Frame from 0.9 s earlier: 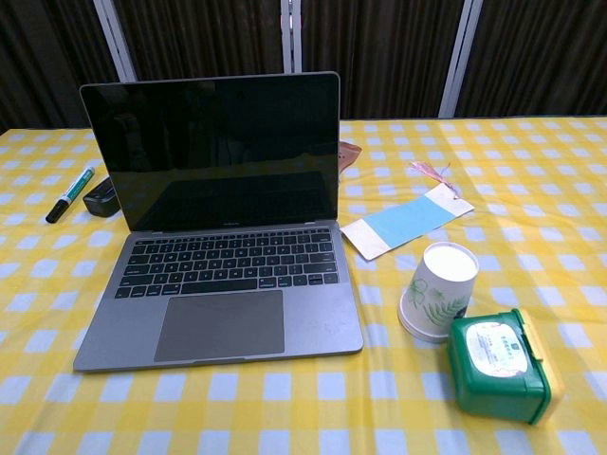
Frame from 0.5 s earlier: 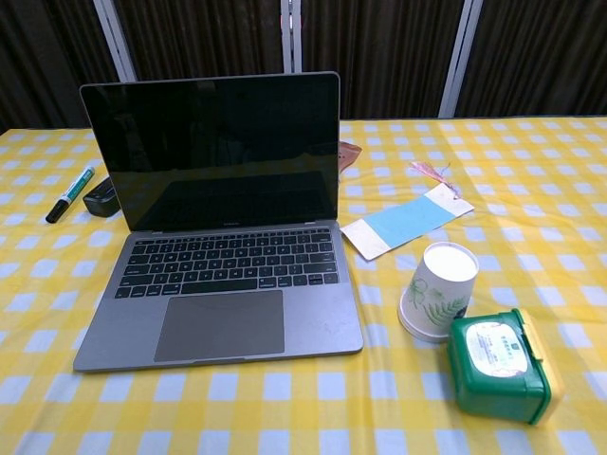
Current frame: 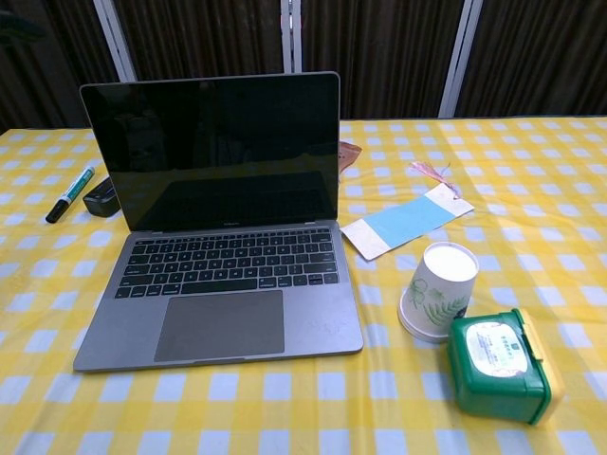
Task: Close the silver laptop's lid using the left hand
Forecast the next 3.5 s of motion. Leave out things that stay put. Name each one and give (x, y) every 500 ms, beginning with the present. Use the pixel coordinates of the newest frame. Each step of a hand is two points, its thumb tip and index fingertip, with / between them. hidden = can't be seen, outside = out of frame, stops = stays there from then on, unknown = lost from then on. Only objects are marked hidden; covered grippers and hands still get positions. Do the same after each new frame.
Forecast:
silver laptop: (220, 224) (220, 224) (220, 226) (218, 236) (218, 267) (220, 297) (226, 304) (227, 304)
left robot hand: (0, 64)/(44, 34) (120, 78)/(126, 68) (142, 93)/(148, 84) (125, 101)/(131, 94) (110, 162)/(117, 156) (143, 259)/(150, 252) (166, 305)/(174, 298) (116, 216)/(178, 154)

